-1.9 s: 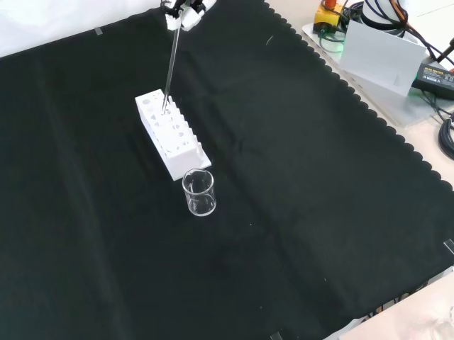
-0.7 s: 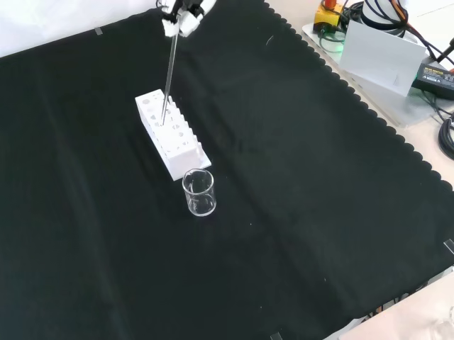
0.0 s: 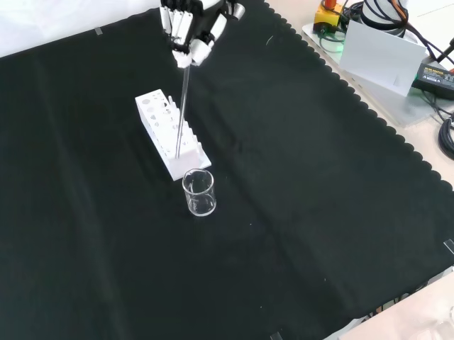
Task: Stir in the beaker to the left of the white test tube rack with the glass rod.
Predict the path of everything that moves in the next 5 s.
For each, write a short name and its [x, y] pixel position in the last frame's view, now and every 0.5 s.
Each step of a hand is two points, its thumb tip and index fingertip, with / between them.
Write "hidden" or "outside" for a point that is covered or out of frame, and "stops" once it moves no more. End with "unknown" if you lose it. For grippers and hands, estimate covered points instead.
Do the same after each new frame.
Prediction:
glass rod: [183, 105] [188, 113] [194, 121] [200, 129] [203, 135] [200, 137] [199, 144] [201, 151] [201, 155] [201, 164] [192, 161]
white five-fingered robot hand: [194, 62]/[184, 66] [199, 71]/[190, 75] [204, 79]/[195, 84] [211, 86]/[201, 92] [212, 93]/[203, 99] [208, 96]/[199, 102] [206, 105]/[197, 111] [206, 114]/[197, 121] [206, 117]/[198, 124] [205, 125]/[197, 133] [196, 123]/[187, 130]

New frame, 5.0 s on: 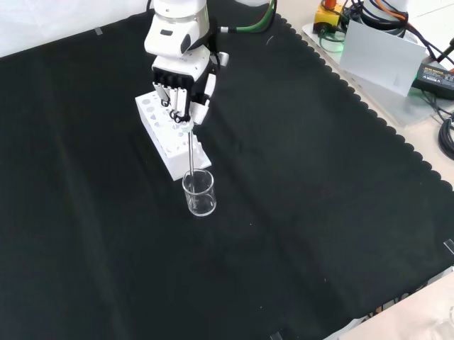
glass rod: [192, 161] [196, 157] [204, 165] [196, 158] [196, 154] [198, 160] [192, 162] [200, 163] [206, 171] [195, 171] [200, 162]
white five-fingered robot hand: [196, 123]/[187, 130] [201, 119]/[193, 127] [209, 127]/[201, 135] [200, 118]/[192, 126] [199, 114]/[192, 122] [201, 121]/[193, 129] [194, 123]/[187, 131] [203, 124]/[195, 132] [211, 135]/[203, 144] [199, 135]/[191, 143] [204, 124]/[196, 132]

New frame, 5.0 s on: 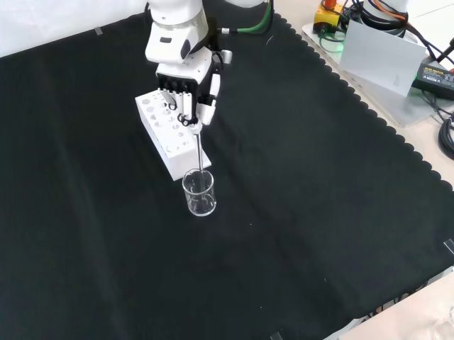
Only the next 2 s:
glass rod: [200, 162] [205, 170] [204, 170] [204, 161] [207, 155]
white five-fingered robot hand: [204, 124]/[196, 132] [211, 134]/[202, 143] [210, 133]/[202, 142] [210, 123]/[201, 132] [214, 115]/[206, 124]

